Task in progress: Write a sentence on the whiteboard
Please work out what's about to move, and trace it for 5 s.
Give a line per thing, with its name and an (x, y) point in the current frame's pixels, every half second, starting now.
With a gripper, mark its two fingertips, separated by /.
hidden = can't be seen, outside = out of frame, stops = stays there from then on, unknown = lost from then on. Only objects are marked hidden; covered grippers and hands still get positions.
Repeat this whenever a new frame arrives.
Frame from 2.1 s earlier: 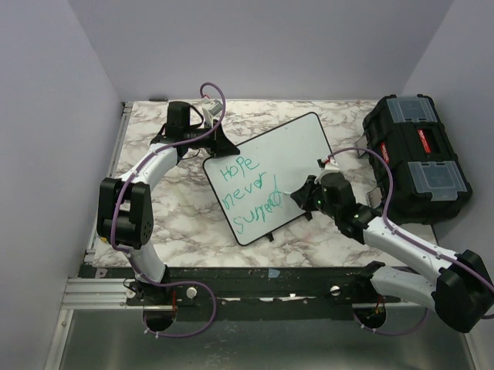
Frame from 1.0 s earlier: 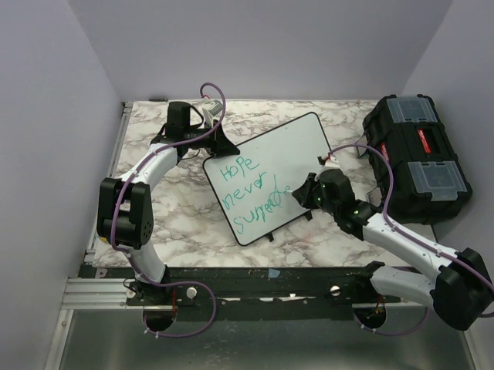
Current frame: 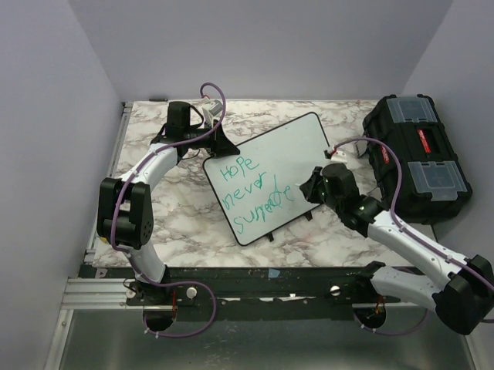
white marker: (310, 189) (306, 187) (308, 190) (310, 194) (311, 192) (311, 182) (319, 178) (319, 180) (318, 181) (316, 183) (320, 190)
robot's right gripper: (302, 186)/(304, 187) (299, 185)/(301, 185) (301, 187)/(303, 188) (306, 198)/(308, 198) (303, 191)/(305, 192) (303, 180)/(305, 180) (314, 173)/(316, 173) (315, 177)/(317, 178) (311, 178)/(313, 178) (306, 182)/(309, 182) (314, 187)/(316, 188)

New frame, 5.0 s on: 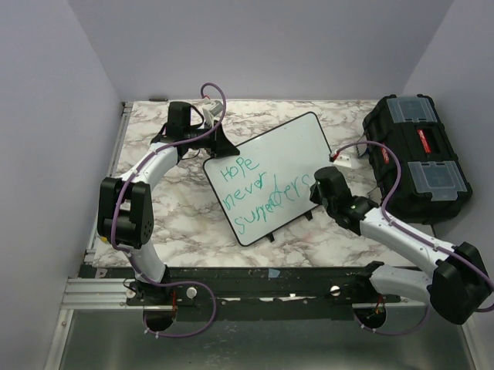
whiteboard: (275, 177) (275, 177) (275, 177) (275, 177) (275, 179) (289, 187) (304, 192) stops
white marker: (320, 190) (322, 193) (319, 185) (319, 180) (323, 180) (326, 179) (332, 178) (330, 178) (330, 180) stops
robot's left gripper: (238, 150)/(239, 150) (238, 150)/(239, 151) (238, 150)/(239, 151) (238, 150)/(239, 150) (235, 155)/(236, 156) (251, 164)/(252, 165) (265, 172)/(266, 173) (265, 171)/(267, 172) (259, 169)/(265, 172) (253, 160)/(262, 165) (196, 160)/(223, 155)
robot's right gripper: (314, 187)/(316, 188) (317, 193)/(319, 193) (309, 192)/(311, 192) (315, 169)/(317, 170) (314, 173)/(316, 174) (321, 175)/(323, 176) (327, 174)/(328, 175) (325, 175)/(327, 176) (325, 177)/(327, 177) (325, 177)/(327, 178) (329, 175)/(331, 176)

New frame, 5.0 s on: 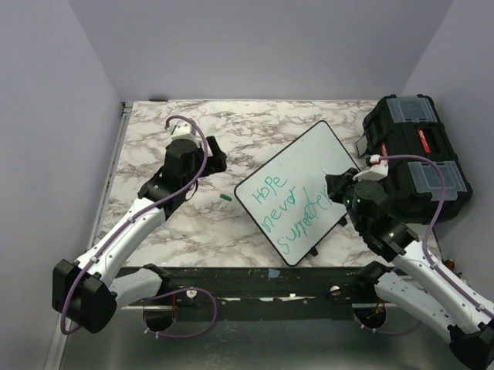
white marker: (334, 180) (337, 180) (339, 180) (343, 180) (343, 180) (343, 180) (320, 178) (291, 182) (260, 188) (246, 190) (245, 184)
green marker cap: (225, 197) (225, 197) (225, 197) (225, 197) (225, 197) (229, 197) (228, 203) (218, 201) (203, 186) (197, 176) (202, 169)
robot's left gripper: (197, 160)/(224, 155) (184, 178)/(202, 161) (202, 194)/(212, 179) (213, 201)/(220, 192) (220, 198)/(224, 193) (225, 196)/(226, 195) (224, 201)/(225, 201) (214, 201)/(214, 201) (198, 183)/(199, 183) (189, 173)/(190, 172) (198, 168)/(198, 167)
robot's right gripper: (329, 175)/(331, 176) (332, 174)/(334, 175) (335, 174)/(337, 175) (338, 175)/(340, 175) (338, 175)/(340, 176) (338, 176)/(340, 176) (315, 175)/(317, 175) (285, 182)/(286, 181) (256, 188)/(257, 187) (240, 191)/(241, 189) (241, 184)/(242, 182)

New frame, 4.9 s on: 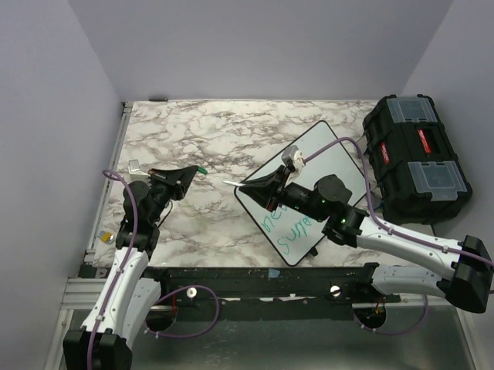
white marker: (245, 186) (245, 177) (237, 175) (230, 173) (228, 172) (228, 172) (226, 171) (224, 171) (223, 171) stops
robot's right gripper: (240, 186)/(241, 184) (240, 175)/(242, 174) (232, 177)/(234, 175) (227, 174)/(228, 173) (225, 172)/(226, 171) (225, 172)/(226, 171) (223, 172)/(224, 171) (220, 171)/(221, 170) (216, 170)/(218, 168) (209, 168)/(211, 166) (207, 169)/(208, 167)

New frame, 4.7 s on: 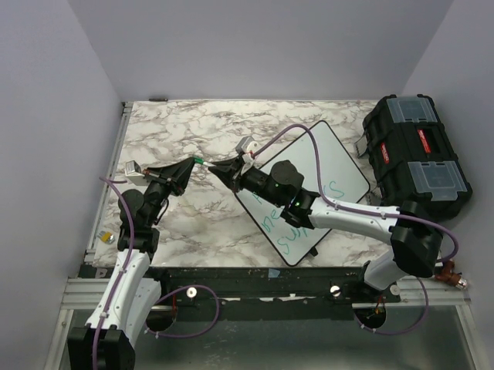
white marker: (218, 169) (220, 174) (221, 179) (218, 183) (205, 187) (203, 212) (210, 217) (215, 213) stops
green marker cap: (198, 160) (200, 163) (203, 167) (200, 170) (187, 174) (191, 198) (200, 202) (206, 198) (210, 197) stops
robot's left gripper: (194, 159)/(194, 159) (194, 159)/(194, 158) (196, 162)/(196, 161) (196, 168)/(196, 167) (177, 168)/(177, 167) (188, 194)/(189, 194) (194, 198)/(196, 196) (187, 192)/(197, 185) (174, 168)/(198, 157) (202, 150)/(225, 153) (225, 160)/(244, 171)
robot's right gripper: (208, 168)/(210, 166) (206, 169)/(207, 167) (205, 180)/(209, 170) (214, 196)/(229, 163) (234, 191)/(254, 164) (247, 190)/(270, 172) (253, 194)/(277, 178) (261, 192)/(286, 178) (264, 190)/(290, 177) (270, 186)/(296, 178) (289, 203)/(313, 199)

